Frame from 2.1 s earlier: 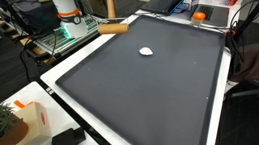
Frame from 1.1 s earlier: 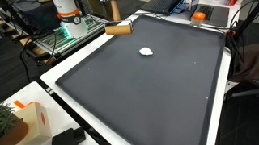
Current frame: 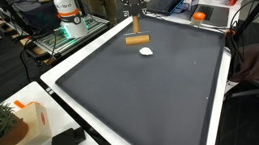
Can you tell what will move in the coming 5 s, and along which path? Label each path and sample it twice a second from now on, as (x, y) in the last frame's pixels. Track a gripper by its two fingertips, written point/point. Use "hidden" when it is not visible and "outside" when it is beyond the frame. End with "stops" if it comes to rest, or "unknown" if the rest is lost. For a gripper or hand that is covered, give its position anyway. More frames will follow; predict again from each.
wooden hand roller: (137, 34) (144, 40) (143, 43) (141, 42) (140, 41) (140, 38) (139, 38) (138, 43) (138, 45) (139, 49) (145, 41)
gripper: (130, 14)/(139, 13) (137, 22)/(146, 20) (136, 27)/(144, 26) (135, 25)/(143, 24) (134, 25)/(142, 24) (135, 23)/(142, 21) (134, 20)/(142, 18) (131, 27)/(139, 26) (131, 28)/(139, 26) (132, 30)/(140, 29) (136, 30)/(144, 28)

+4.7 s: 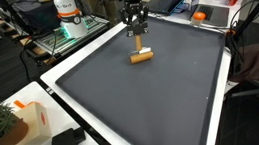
wooden hand roller: (140, 52) (148, 31) (140, 15) (144, 10) (146, 15) (142, 29) (140, 34) (146, 33) (151, 35) (152, 39) (153, 44)
gripper: (133, 34)/(141, 32) (141, 13)/(148, 11) outside outside outside (136, 11)/(140, 9) (134, 15)/(138, 12) (144, 12)/(149, 9) (145, 16)/(151, 14) (145, 20)/(151, 18) (147, 25)/(152, 23)

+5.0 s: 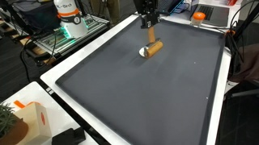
wooden hand roller: (153, 44) (155, 36) (155, 28) (148, 30) (137, 35) (133, 34) (129, 35) (133, 33) (140, 32) (146, 31) (148, 33)
gripper: (147, 25)/(152, 23) (149, 21)/(156, 18) (147, 6)/(155, 4) (137, 11)/(146, 9) (131, 14)/(141, 12) (126, 15)/(135, 14) (123, 14)/(132, 14) (132, 11)/(140, 9) (145, 4)/(150, 1) (143, 10)/(146, 8) (138, 14)/(143, 12)

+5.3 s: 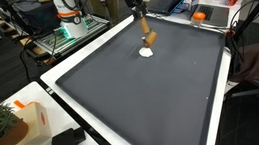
wooden hand roller: (149, 34) (156, 34) (153, 35) (154, 33) (156, 30) (148, 34) (146, 36) (147, 36) stops
gripper: (139, 16)/(142, 14) (146, 18)/(147, 15) (140, 20)/(141, 17) (144, 18)/(144, 15) (144, 14)/(143, 12) (135, 23)/(133, 21) (133, 25)/(132, 22) (133, 25)/(132, 22) (133, 29)/(132, 25) (132, 31)/(131, 27) (132, 33)/(131, 28)

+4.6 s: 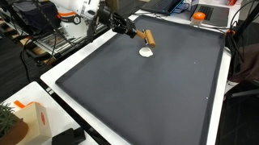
wooden hand roller: (147, 37) (148, 38) (148, 38) (149, 37) (152, 34) (153, 30) (144, 29) (137, 28) (139, 26) (141, 23) (142, 19)
gripper: (132, 32)/(131, 27) (132, 34)/(131, 29) (132, 34)/(131, 29) (134, 34)/(132, 30) (137, 30)/(135, 25) (138, 17)/(137, 13) (134, 15)/(133, 12) (128, 12)/(128, 10) (133, 7)/(132, 6) (134, 6)/(134, 5) (137, 1)/(136, 1)

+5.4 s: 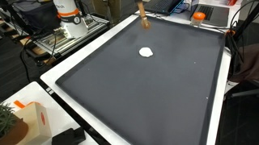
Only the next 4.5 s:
wooden hand roller: (144, 18) (141, 18) (146, 21) (150, 23) (151, 23) (150, 27) (150, 30) (155, 18) hidden (163, 1)
gripper: outside outside (141, 3)/(140, 5) (149, 4)/(147, 5) (151, 5)/(149, 6) (152, 6)/(151, 7) (151, 13)/(150, 14) (155, 3)/(153, 4) outside outside

